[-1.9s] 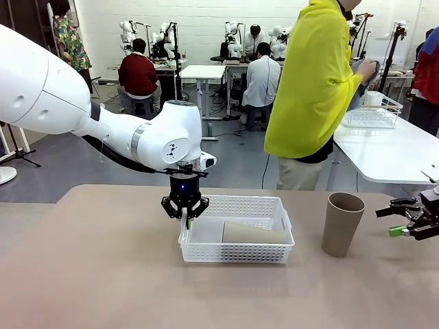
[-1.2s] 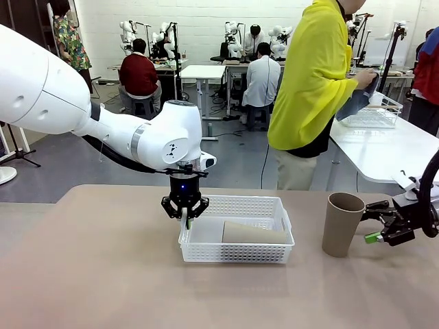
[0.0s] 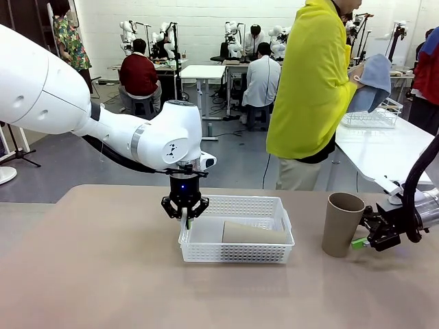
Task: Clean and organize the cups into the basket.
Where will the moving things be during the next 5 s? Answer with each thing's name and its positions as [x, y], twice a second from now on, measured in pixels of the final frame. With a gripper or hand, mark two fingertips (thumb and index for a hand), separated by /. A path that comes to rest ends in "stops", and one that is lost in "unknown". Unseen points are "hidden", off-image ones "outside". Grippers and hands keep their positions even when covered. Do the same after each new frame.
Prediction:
brown cup: [342, 224] [340, 223] [339, 223] [338, 216] [338, 186] [338, 156] [327, 159] [287, 180] [267, 199] [260, 206] [261, 204]
robot's right gripper: [340, 227]/[353, 246] [329, 232]/[342, 251] [326, 234]/[330, 241] [325, 226]/[334, 242] [322, 178]/[330, 194] [325, 167]/[331, 183] [321, 170]/[330, 188] [291, 194]/[299, 207] [273, 214]/[278, 226] [274, 208]/[278, 222] [274, 207]/[278, 221]

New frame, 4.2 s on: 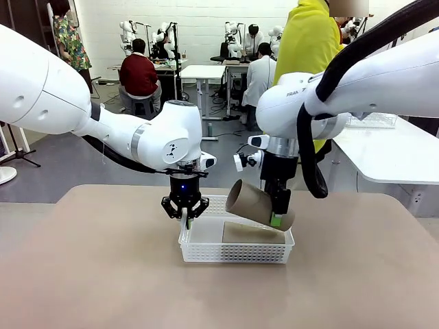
brown cup: [259, 206] [260, 205] [259, 204] [249, 204] [249, 201] [249, 201] [248, 203] [247, 205] [247, 207] [245, 217] [245, 220]
robot's right gripper: [269, 211]/[274, 225] [274, 207]/[278, 221] [274, 207]/[278, 221] [261, 204]/[267, 218] [260, 199]/[265, 214] [260, 201]/[265, 215] [258, 199]/[262, 214] [258, 200]/[262, 215] [258, 207]/[262, 221] stops

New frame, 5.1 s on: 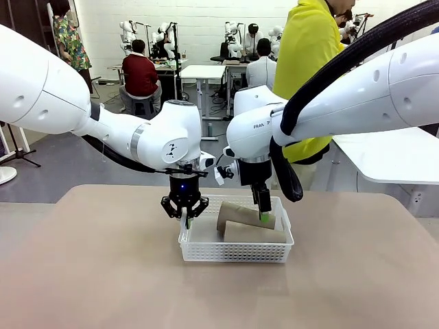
mint green cup: hidden hidden hidden hidden hidden [362, 88] [365, 87] [376, 122] [356, 197] [344, 218] [339, 222]
blue cloth: hidden hidden hidden hidden hidden [366, 107] [363, 110] [362, 112] [361, 113] [361, 112] [364, 109]
hand on the right: outside outside outside [358, 76]/[370, 81] [358, 77]/[374, 82] [359, 77]/[377, 83] [359, 76]/[382, 82] [368, 107]/[387, 114] [354, 170]/[350, 187] [352, 188]/[331, 206] [361, 191]/[331, 193]
robot's right gripper: [258, 203]/[264, 220] [266, 198]/[272, 214] [280, 191]/[286, 208] [321, 175]/[331, 198] [347, 184]/[356, 207] [344, 181]/[354, 204] [395, 146]/[424, 167] [415, 161]/outside [422, 172]/outside [416, 172]/outside [416, 172]/outside

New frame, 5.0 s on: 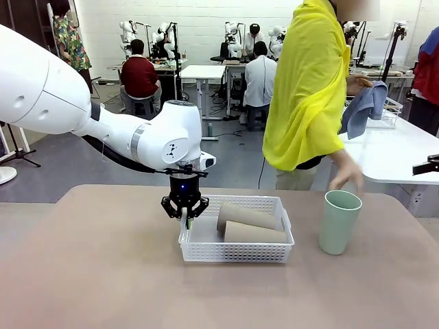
blue cloth: [364, 109] [358, 100] [356, 99] [360, 98] [366, 101] [373, 110] [376, 109] hidden hidden [385, 148] [374, 154]
hand on the left: [368, 77]/[373, 84] [357, 74]/[361, 79] [356, 73]/[359, 79] [359, 74]/[363, 78] outside outside outside outside outside outside outside
hand on the right: [361, 191]/[331, 193] [361, 106]/[355, 115] [361, 90]/[364, 99] [367, 86]/[370, 95] [376, 83]/[383, 91] [390, 80]/[396, 84] [401, 66]/[406, 71] [409, 74]/[414, 78] [413, 111]/[420, 112] [404, 141]/[413, 140] [377, 152]/[385, 149]
robot's right gripper: [416, 172]/outside [413, 181]/[438, 197] [384, 213]/[403, 229] [365, 218]/[380, 234] [349, 217]/[364, 233] [348, 218]/[363, 234] [347, 217]/[361, 234] [339, 220]/[353, 236] [335, 222]/[349, 238] [322, 230]/[334, 242] [323, 235]/[325, 237]

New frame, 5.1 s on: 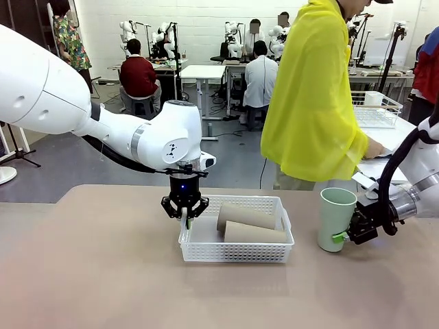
mint green cup: [336, 219] [316, 184] [306, 149] [305, 148] [292, 164] [278, 180] [265, 190] [255, 194] [251, 204] [250, 210] [253, 211]
blue cloth: [374, 154] hidden [396, 154] [392, 152] [394, 150] [397, 148] [397, 146] stops
hand on the right: [376, 153]/[385, 150] outside [409, 156]/[419, 151] outside outside outside [400, 143]/[407, 143] outside outside outside outside
robot's right gripper: [322, 230]/[329, 238] [312, 194]/[316, 209] [304, 160]/[304, 173] [304, 159]/[304, 173] [292, 158]/[295, 176] [283, 183]/[289, 200] [273, 196]/[277, 212] [264, 195]/[266, 210] [261, 208]/[263, 222] [260, 207]/[262, 224] [257, 200]/[260, 217]

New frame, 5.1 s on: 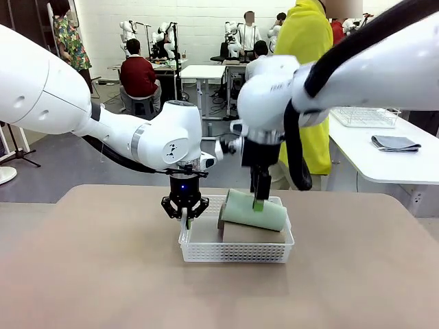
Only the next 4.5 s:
robot's right gripper: [255, 191]/[258, 209] [316, 126]/[326, 145] [423, 147]/outside [431, 158]/outside [433, 154]/outside [433, 154]/outside outside outside outside outside

